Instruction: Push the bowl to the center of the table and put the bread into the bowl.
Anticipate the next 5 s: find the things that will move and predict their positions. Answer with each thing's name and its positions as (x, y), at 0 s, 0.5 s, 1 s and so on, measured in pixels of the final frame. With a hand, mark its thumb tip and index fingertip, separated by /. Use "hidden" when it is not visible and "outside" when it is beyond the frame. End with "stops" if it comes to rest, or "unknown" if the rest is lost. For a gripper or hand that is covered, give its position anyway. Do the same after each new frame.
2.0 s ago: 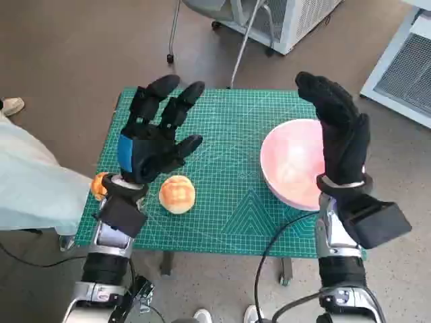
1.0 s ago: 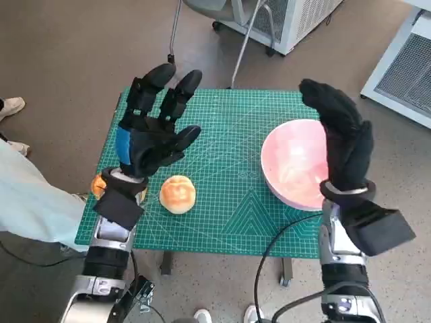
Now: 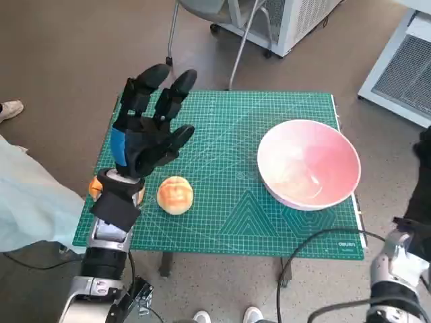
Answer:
pink bowl: (310, 165) (310, 165) (298, 164) (267, 159) (244, 155) (232, 154) (228, 154) stops
hand on the left: (192, 128)/(194, 72) (194, 129)/(196, 72) (184, 132)/(185, 75) (167, 135)/(164, 81) (157, 135)/(151, 83) (147, 140)/(141, 89) (125, 147)/(119, 94) (100, 158)/(100, 104) (98, 174)/(102, 125) (112, 202)/(128, 150) (116, 203)/(135, 153)
hand on the right: (430, 158)/(429, 129) (430, 169)/(407, 138) (411, 143)/(378, 124) (378, 128)/(346, 113) (352, 122)/(320, 108) (337, 105)/(303, 95) (323, 73)/(291, 65) (317, 100)/(264, 73) (319, 109)/(264, 79) (319, 110)/(263, 80) (324, 109)/(269, 79)

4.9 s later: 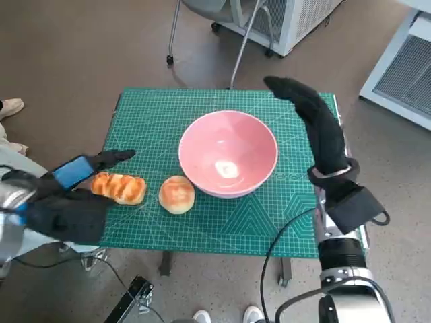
long striped bread: (119, 188) (119, 188) (115, 183) (118, 153) (120, 122) (134, 100) (196, 106) (215, 127) (223, 152) (225, 164) (227, 164)
hand on the left: (116, 204)/(134, 153) (119, 201)/(137, 155) (119, 197)/(135, 164) (123, 170)/(141, 133) (127, 144)/(147, 103) (141, 123)/(164, 81) (195, 127)/(226, 91) (212, 144)/(242, 115) (210, 155)/(242, 123) (192, 165)/(228, 122) (171, 182)/(207, 136)
hand on the right: (323, 109)/(267, 79) (329, 109)/(273, 78) (335, 111)/(279, 78) (337, 113)/(280, 79) (338, 115)/(281, 80) (340, 117)/(283, 81) (347, 114)/(285, 80) (351, 119)/(288, 83) (352, 120)/(290, 85) (345, 121)/(285, 86) (338, 122)/(279, 88)

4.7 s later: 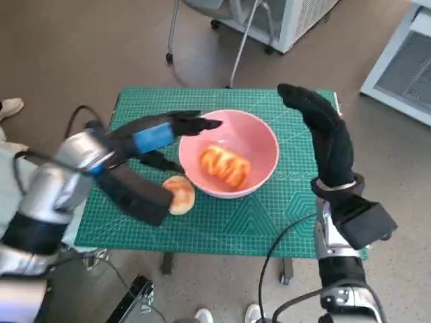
pink bowl: (228, 154) (228, 154) (228, 154) (228, 154) (230, 153) (233, 151) (236, 147) stops
long striped bread: (226, 166) (228, 163) (230, 161) (231, 160) (231, 159) (232, 158) (236, 155) stops
round bread bun: (176, 194) (176, 194) (176, 194) (176, 194) (176, 194) (176, 194) (176, 194) (172, 196) (168, 199) (161, 203) (166, 188)
hand on the left: (183, 170)/(221, 123) (163, 189)/(198, 144) (142, 208)/(175, 165) (149, 220)/(180, 180) (159, 221)/(189, 184) (167, 215)/(196, 180) (175, 208)/(202, 180) (172, 206)/(193, 185) (168, 203)/(184, 190) (162, 207)/(176, 194) (164, 193)/(178, 180)

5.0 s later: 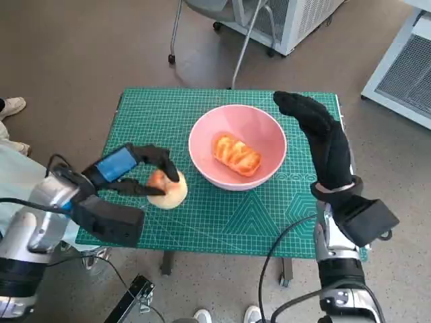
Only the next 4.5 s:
round bread bun: (166, 188) (190, 167) (213, 145) (230, 139) (236, 154) (234, 162) (231, 166) stops
hand on the left: (164, 193)/(178, 180) (188, 172)/(202, 161) (211, 152)/(225, 141) (225, 139)/(243, 123) (224, 138)/(250, 107) (228, 138)/(253, 95) (224, 135)/(243, 81) (203, 127)/(216, 63) (197, 129)/(204, 64) (193, 133)/(199, 65)
hand on the right: (336, 124)/(277, 94) (337, 126)/(278, 96) (338, 127)/(279, 98) (343, 129)/(284, 99) (354, 130)/(295, 97) (362, 124)/(303, 87) (373, 111)/(312, 69) (391, 89)/(324, 42) (396, 80)/(325, 32) (394, 78)/(323, 31)

